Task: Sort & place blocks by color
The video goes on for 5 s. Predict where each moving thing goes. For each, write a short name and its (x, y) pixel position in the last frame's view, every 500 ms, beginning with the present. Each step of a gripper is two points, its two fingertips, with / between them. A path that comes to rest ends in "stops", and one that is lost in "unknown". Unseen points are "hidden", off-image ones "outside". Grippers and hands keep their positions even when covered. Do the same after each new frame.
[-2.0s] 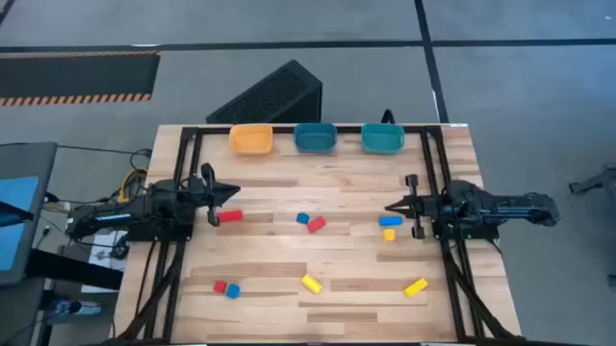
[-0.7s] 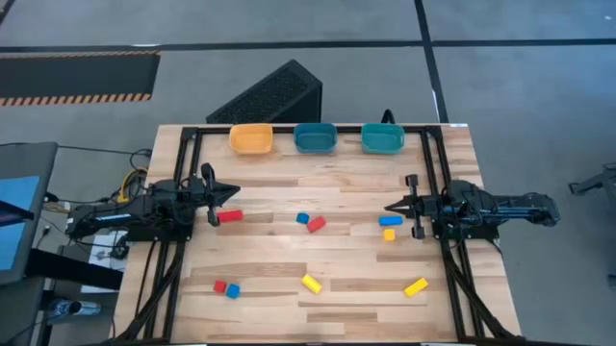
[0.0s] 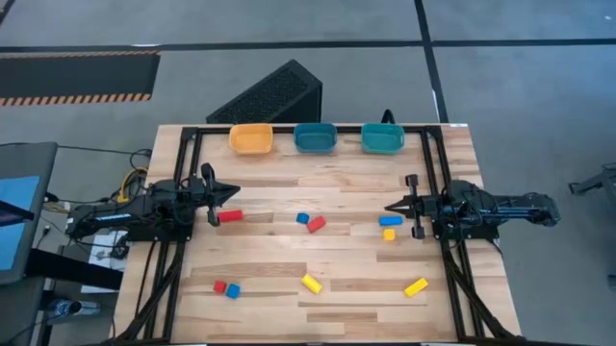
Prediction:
robot's left gripper: (241, 189)/(241, 189) (239, 183)/(239, 183) (229, 163)/(229, 163) (229, 163)/(229, 163) (237, 176)/(237, 176) (236, 178)/(235, 181) (231, 165)/(232, 167) (254, 173)/(258, 179) (247, 179)/(253, 189) (249, 183)/(254, 194) (243, 177)/(249, 189)
robot's right gripper: (385, 211)/(385, 210) (384, 202)/(384, 202) (385, 201)/(385, 201) (409, 178)/(409, 178) (397, 161)/(397, 161) (394, 162)/(393, 162) (361, 157)/(361, 156) (355, 156)/(358, 154) (355, 147)/(360, 147) (344, 155)/(348, 154) (347, 164)/(354, 159)

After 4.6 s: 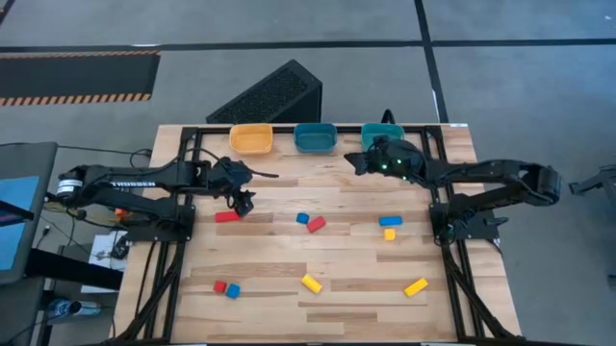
long red block: (228, 216) (228, 216) (228, 216) (228, 216) (232, 214) (251, 190) (260, 129) (252, 144) stops
robot's left gripper: (249, 181)/(255, 192) (244, 179)/(249, 191) (241, 194)/(245, 205) (232, 208)/(236, 219) (235, 211)/(237, 217) (261, 185)/(265, 190) (260, 118)/(265, 120) (255, 132)/(260, 135) (252, 133)/(259, 137) (251, 125)/(258, 131) (259, 105)/(267, 111)
robot's right gripper: (343, 156)/(348, 154) (348, 170)/(355, 165) (348, 186)/(354, 181) (345, 192)/(352, 185) (343, 184)/(349, 177) (347, 167)/(351, 162) (348, 139)/(351, 135) (345, 133)/(349, 130) (345, 134)/(348, 131) (341, 137)/(345, 135) (334, 152)/(338, 146)

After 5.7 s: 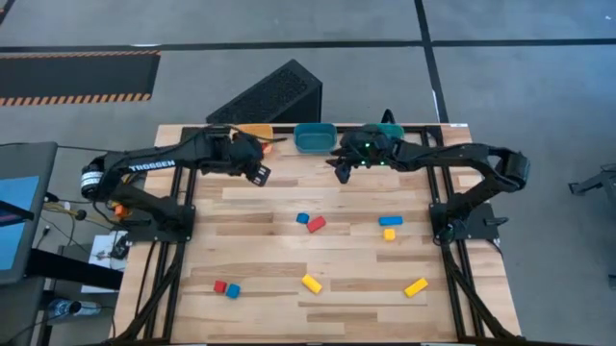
robot's left gripper: (246, 162)/(255, 167) (230, 179)/(238, 186) (231, 223)/(235, 230) (233, 252)/(235, 261) (263, 245)/(264, 254) (273, 235)/(274, 244) (279, 213)/(281, 221) (284, 170)/(286, 179) (287, 149)/(290, 157) (304, 138)/(307, 146) (301, 144)/(303, 151)
robot's right gripper: (324, 163)/(329, 155) (314, 184)/(318, 176) (293, 208)/(295, 198) (305, 246)/(308, 236) (329, 247)/(330, 236) (364, 244)/(363, 236) (352, 200)/(353, 194) (372, 180)/(374, 175) (356, 148)/(358, 142) (338, 153)/(339, 146) (326, 200)/(325, 192)

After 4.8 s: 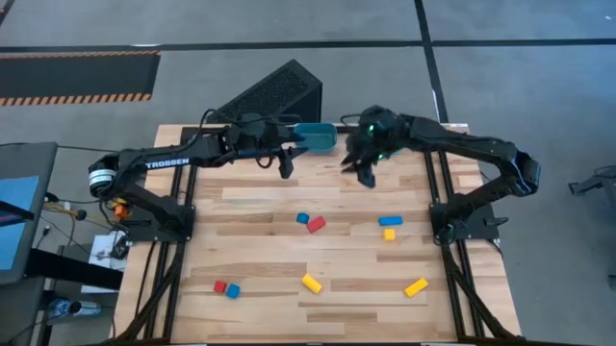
robot's left gripper: (305, 140)/(308, 148) (292, 151)/(293, 159) (278, 126)/(281, 132) (275, 124)/(280, 128) (276, 134)/(281, 138) (272, 130)/(278, 133) (272, 130)/(278, 134) (272, 132)/(278, 136) stops
robot's right gripper: (340, 177)/(339, 169) (324, 229)/(320, 217) (320, 227)/(314, 213) (312, 226)/(304, 213) (332, 223)/(326, 212) (308, 217)/(303, 205) (299, 219)/(296, 211) (307, 218)/(306, 215) (310, 217)/(310, 217) (309, 220)/(309, 220) (317, 219)/(317, 218)

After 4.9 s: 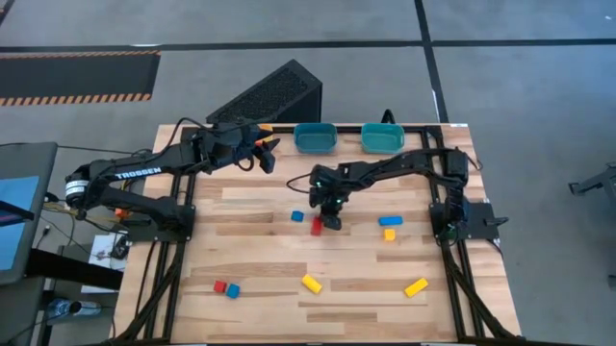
short red block: (317, 226) (320, 223) (315, 220) (312, 216) (310, 213) (307, 213) (303, 214) (314, 209) stops
robot's left gripper: (273, 133)/(279, 139) (272, 135)/(278, 141) (267, 146)/(273, 150) (269, 150)/(276, 154) (270, 152)/(277, 157) (268, 155)/(274, 160) (265, 156)/(272, 160) (254, 158)/(262, 161) (258, 143)/(266, 144) (260, 131)/(267, 132) (266, 119)/(272, 121)
robot's right gripper: (320, 221)/(320, 221) (316, 215)/(313, 208) (323, 232)/(310, 222) (318, 227)/(309, 214) (310, 220)/(302, 206) (315, 220)/(308, 206) (311, 216)/(308, 211) (305, 193)/(305, 193) (301, 149)/(301, 149) (299, 150)/(299, 149) (296, 167)/(297, 164)

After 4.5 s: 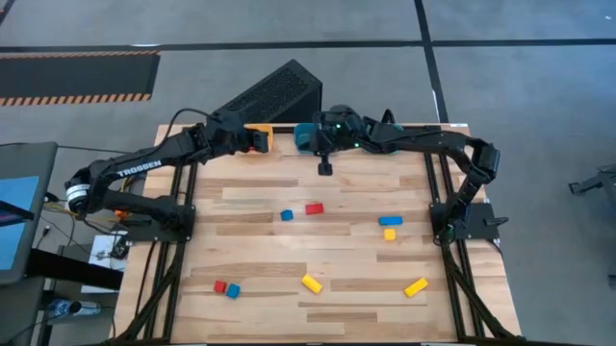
short red block: (314, 209) (314, 209) (314, 209) (316, 209) (318, 208) (318, 207) (318, 206) (315, 178) (313, 141) (309, 136) (305, 137)
robot's left gripper: (260, 131)/(267, 132) (266, 119)/(272, 121) (269, 136)/(276, 139) (266, 133)/(273, 137) (264, 131)/(271, 135) (264, 132)/(271, 136) (266, 135)/(273, 140) (271, 137)/(277, 140) (290, 132)/(298, 133) (292, 130)/(300, 131) (301, 138)/(308, 138)
robot's right gripper: (299, 150)/(299, 149) (296, 167)/(297, 164) (304, 202)/(304, 191) (315, 214)/(315, 203) (315, 209)/(316, 197) (325, 215)/(326, 203) (324, 211)/(324, 205) (321, 180)/(322, 173) (315, 147)/(317, 139) (314, 142)/(316, 134) (310, 143)/(312, 135)

